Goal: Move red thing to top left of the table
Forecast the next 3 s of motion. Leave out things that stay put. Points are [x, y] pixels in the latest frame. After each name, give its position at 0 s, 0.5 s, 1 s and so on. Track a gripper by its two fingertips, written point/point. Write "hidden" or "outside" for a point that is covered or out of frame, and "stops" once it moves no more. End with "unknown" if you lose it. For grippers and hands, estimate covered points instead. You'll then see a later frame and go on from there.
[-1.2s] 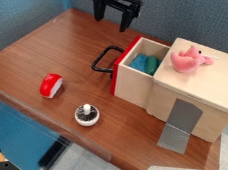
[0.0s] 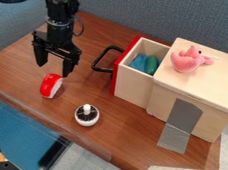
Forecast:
red and white toy sushi: [51, 86] [52, 84] [55, 78] [67, 53] [77, 45] [82, 44] [84, 44]
black robot gripper: [41, 66]/[65, 77] [38, 77]/[60, 88] [47, 74]/[63, 82] [59, 49]/[75, 56] [70, 42]/[84, 48] [72, 40]/[89, 46] [74, 31]/[94, 38]

